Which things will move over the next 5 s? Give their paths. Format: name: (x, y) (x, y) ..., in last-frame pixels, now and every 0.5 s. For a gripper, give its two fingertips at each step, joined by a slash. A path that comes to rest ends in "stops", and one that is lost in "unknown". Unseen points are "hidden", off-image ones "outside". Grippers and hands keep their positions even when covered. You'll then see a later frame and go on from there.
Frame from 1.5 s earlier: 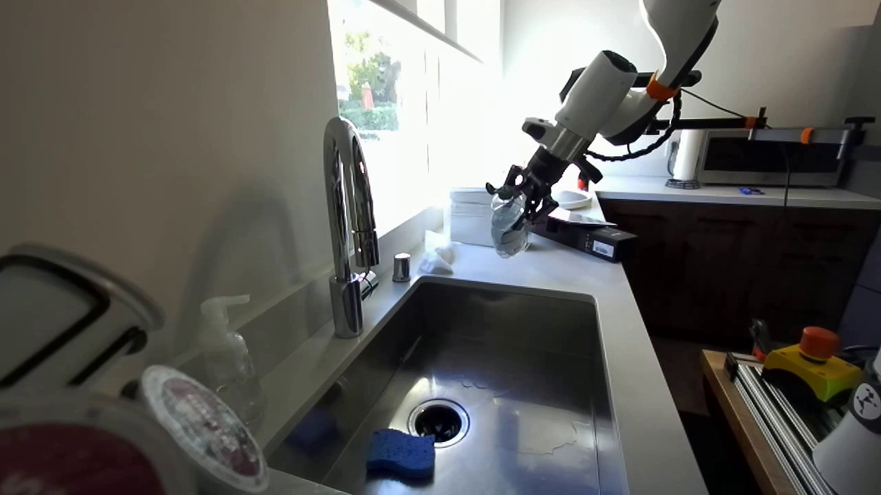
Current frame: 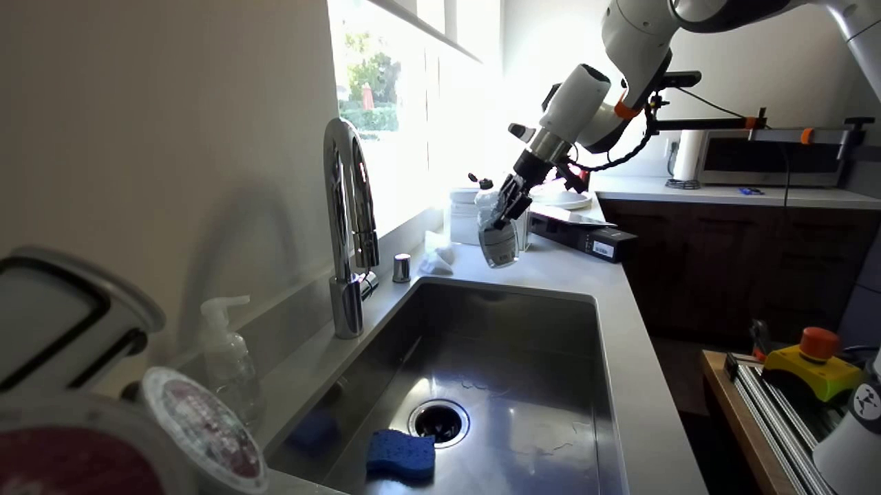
gripper: (494, 218)/(498, 229) (496, 222)/(497, 232) (496, 223)/(495, 231) (497, 229)/(494, 235) (497, 229)/(493, 235) (500, 219)/(493, 228) (505, 210)/(501, 222) (514, 191)/(514, 205) (521, 161)/(526, 177) (515, 146)/(529, 162) (478, 153)/(502, 173)

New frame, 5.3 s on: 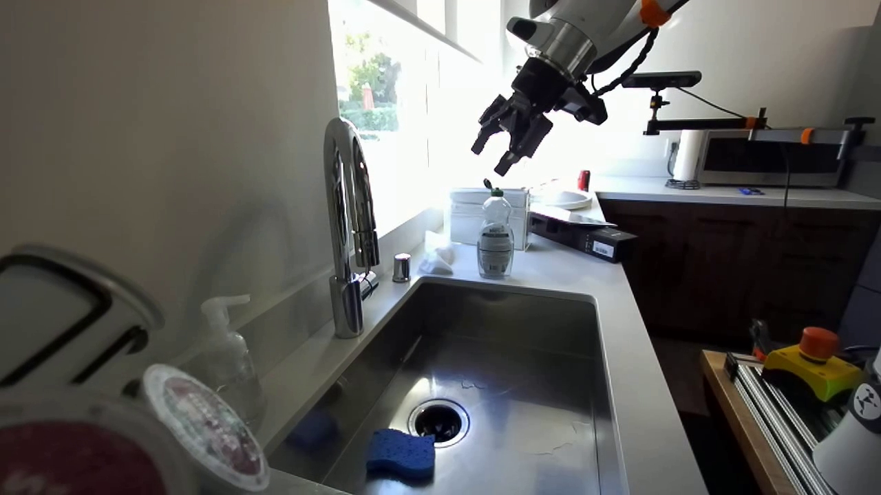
gripper: (475, 155)/(498, 175) (475, 158)/(495, 175) (468, 159)/(479, 170) (467, 161)/(475, 168) (449, 179)/(450, 188) (427, 183)/(419, 193) (421, 203)/(403, 211) (391, 210)/(357, 219) (378, 217)/(344, 224) (357, 224)/(342, 227) (365, 223)/(351, 227)

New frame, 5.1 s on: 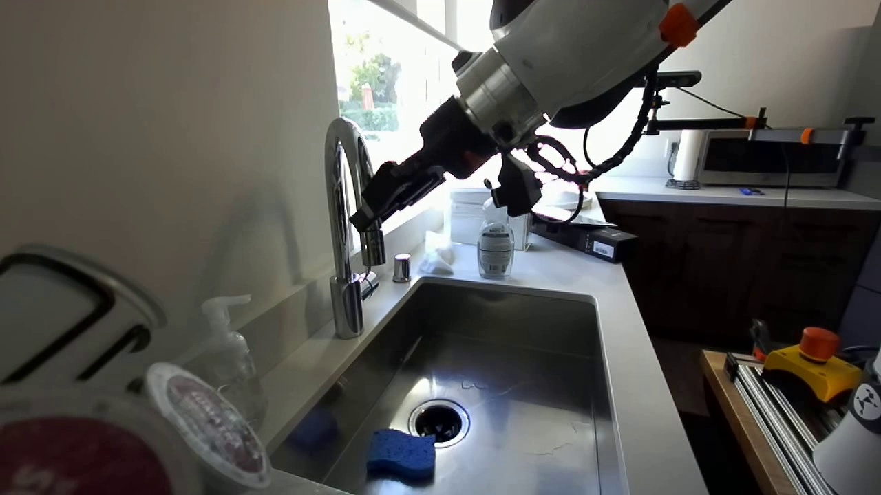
curved chrome faucet spout: (355, 198) (369, 198) (384, 198) (394, 198) stops
gripper: (369, 222)/(356, 227) (408, 216)/(400, 220) (430, 211)/(424, 215) (450, 204)/(444, 208) (459, 197)/(453, 201) (459, 194)/(453, 198) (459, 193)/(453, 197) (469, 189)/(453, 195) (479, 188)/(458, 195) (488, 179)/(471, 184) (497, 156)/(484, 159)

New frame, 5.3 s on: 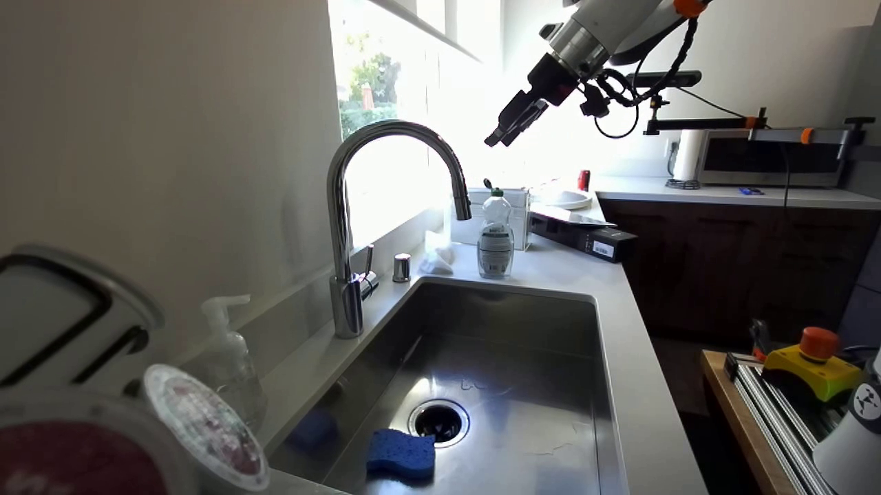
gripper: (503, 145)/(489, 148) (498, 148)/(484, 151) (498, 148)/(483, 151) (479, 162)/(462, 167) (443, 160)/(431, 164) (427, 161)/(422, 165) (415, 183)/(412, 190) (411, 196)/(409, 204) (410, 197)/(407, 205) (398, 199)/(398, 209) (395, 195)/(395, 205)

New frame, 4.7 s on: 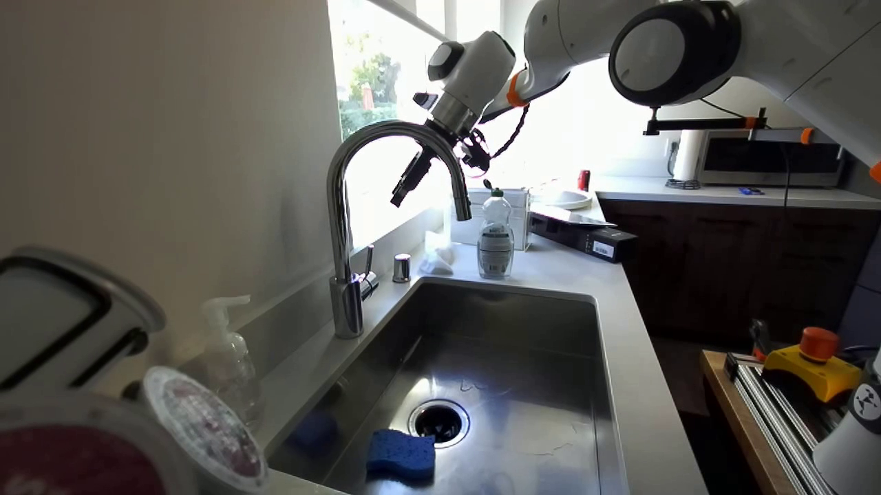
gripper: (396, 197)/(396, 206) (393, 204)/(393, 214) (388, 215)/(388, 227) (386, 219)/(386, 232) (387, 229)/(385, 242) (387, 237)/(385, 249) (382, 243)/(380, 248) stops

